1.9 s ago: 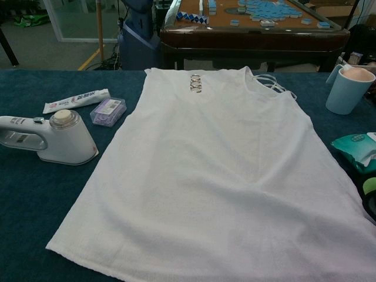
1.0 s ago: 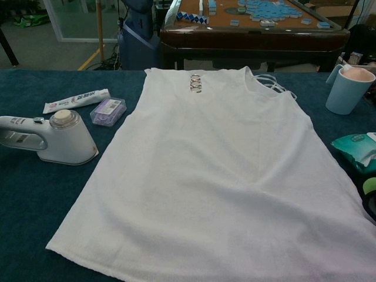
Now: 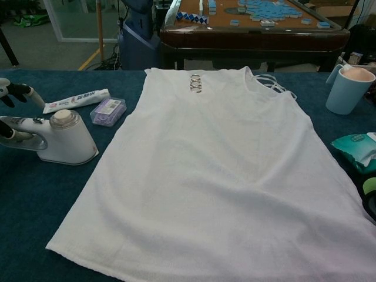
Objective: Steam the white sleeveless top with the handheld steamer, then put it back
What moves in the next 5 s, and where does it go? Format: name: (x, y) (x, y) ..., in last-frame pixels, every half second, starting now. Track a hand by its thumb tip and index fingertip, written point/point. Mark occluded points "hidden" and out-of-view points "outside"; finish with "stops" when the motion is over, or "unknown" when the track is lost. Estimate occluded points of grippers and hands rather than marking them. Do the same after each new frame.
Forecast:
white handheld steamer: (51, 137) (51, 137) (56, 132) (59, 123) (69, 103) (98, 108) (128, 125) (141, 142) (142, 139) (136, 131) (143, 148)
left robot hand: (32, 136)/(45, 107) (32, 135)/(45, 116) (42, 131)/(45, 114) (49, 123)/(47, 104) (57, 108)/(53, 87) (84, 108)/(83, 86) (114, 121)/(113, 99) (130, 135)/(129, 115) (131, 133)/(129, 114) (125, 127)/(123, 110) (132, 142)/(132, 123)
right robot hand: outside outside outside outside (375, 138)/(355, 95) (341, 160)/(299, 136) (321, 185)/(275, 168) (315, 193)/(271, 177) (316, 193)/(272, 177) (316, 195)/(273, 178) (318, 198)/(274, 182)

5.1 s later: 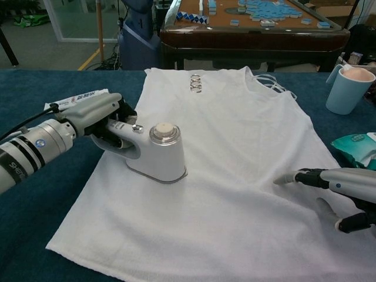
white handheld steamer: (145, 150) (146, 173) (118, 168) (104, 143) (131, 115) (143, 119) (151, 130) (154, 149) (149, 172) (142, 169) (131, 147)
left robot hand: (133, 145)/(133, 125) (129, 163)/(133, 143) (102, 160)/(107, 141) (91, 138)/(94, 119) (120, 110)/(119, 91) (134, 114)/(132, 95) (141, 124)/(139, 106) (143, 141)/(143, 123) (133, 161)/(138, 142) (126, 159)/(131, 140) (117, 140)/(120, 122)
right robot hand: (318, 199)/(274, 182) (319, 201)/(274, 185) (318, 203)/(273, 187) (316, 203)/(272, 187) (317, 202)/(273, 185) (321, 200)/(277, 183) (320, 202)/(275, 185) (321, 206)/(276, 189) (323, 208)/(277, 190) (324, 206)/(279, 189) (324, 205)/(278, 188)

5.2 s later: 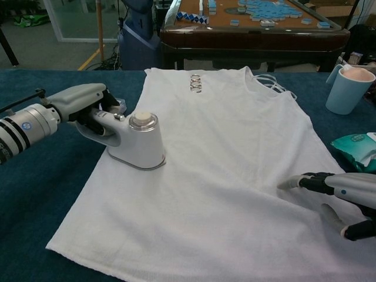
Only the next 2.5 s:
white handheld steamer: (126, 139) (107, 120) (88, 111) (60, 125) (62, 132) (58, 133)
left robot hand: (112, 133)/(114, 116) (97, 115)/(96, 98) (76, 108)/(74, 88) (47, 121)/(47, 102) (47, 127)/(59, 106) (41, 128)/(59, 79)
right robot hand: (323, 204)/(277, 187) (324, 204)/(278, 187) (324, 196)/(277, 176) (327, 166)/(280, 139) (343, 151)/(298, 118) (353, 136)/(308, 104)

